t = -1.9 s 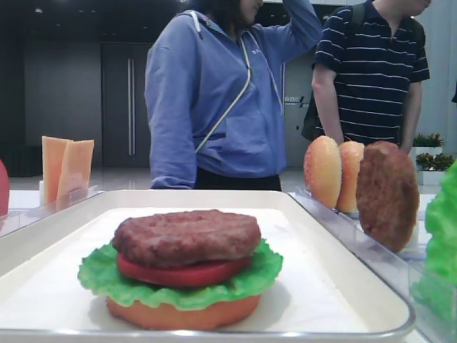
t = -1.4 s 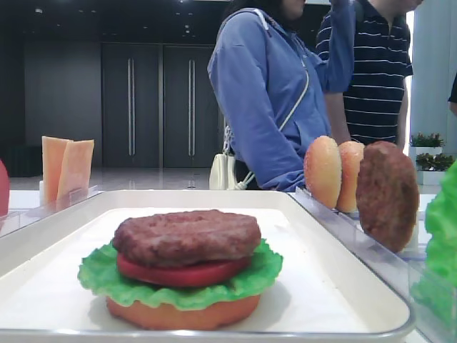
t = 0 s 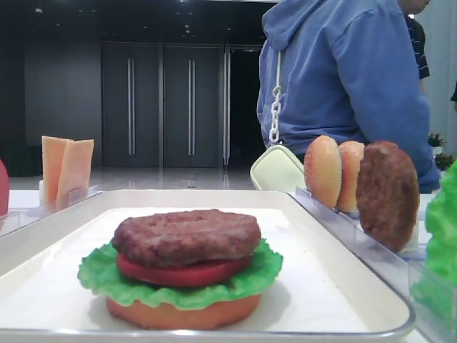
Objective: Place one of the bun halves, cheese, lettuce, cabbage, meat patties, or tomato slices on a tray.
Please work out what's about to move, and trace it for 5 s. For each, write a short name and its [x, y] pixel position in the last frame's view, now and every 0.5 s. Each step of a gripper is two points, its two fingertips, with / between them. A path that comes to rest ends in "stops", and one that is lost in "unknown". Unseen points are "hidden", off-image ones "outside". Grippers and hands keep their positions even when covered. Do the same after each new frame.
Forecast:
black robot gripper: outside outside outside outside outside outside [9, 111]/[39, 110] [38, 110]/[68, 109] [55, 120]/[85, 120] [58, 142]/[88, 142] [61, 156]/[86, 156]

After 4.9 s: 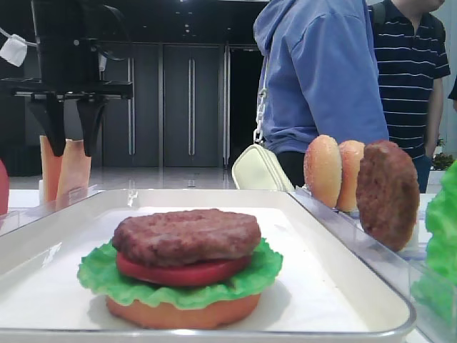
orange cheese slice: [74, 176] [72, 175] [63, 166] [56, 144] [95, 121] [98, 111] [93, 108] [123, 104] [177, 89] [204, 96] [213, 110]
black robot gripper: [59, 156]/[89, 156] [69, 155]/[75, 156] [61, 147]/[67, 148] [54, 124]/[61, 125] [89, 98]/[96, 99] [90, 85]/[98, 85] [79, 78]/[92, 77] [104, 70]/[120, 69] [156, 54]/[173, 50] [183, 58]/[199, 54] [191, 73]/[207, 68]

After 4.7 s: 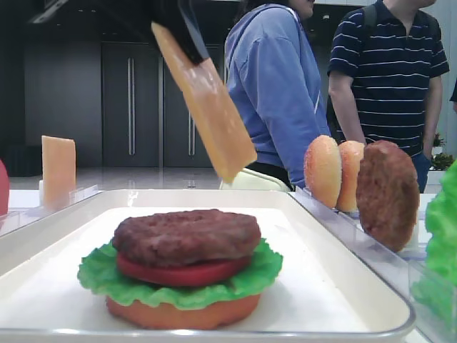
orange cheese slice: [206, 104] [217, 114] [223, 120] [225, 138] [225, 153] [214, 160] [193, 170] [172, 176] [158, 190] [150, 211] [145, 220]
black robot gripper: [185, 66]/[201, 62] [195, 76]/[210, 72] [200, 82]/[215, 77] [201, 98]/[216, 93] [201, 113]/[216, 107] [189, 120]/[205, 114] [166, 132]/[184, 127] [141, 144]/[161, 139] [108, 155]/[145, 146] [74, 164]/[127, 152] [47, 146]/[95, 136]

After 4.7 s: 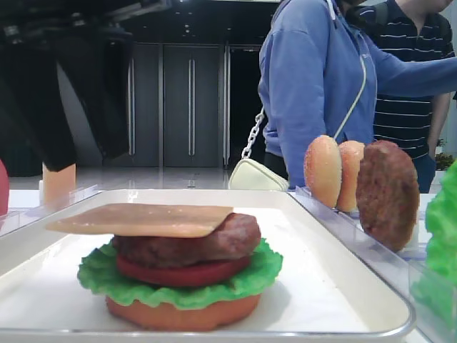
black robot gripper: [61, 168]/[116, 156] [36, 129]/[78, 120] [10, 91]/[41, 84] outside outside outside outside outside outside outside outside

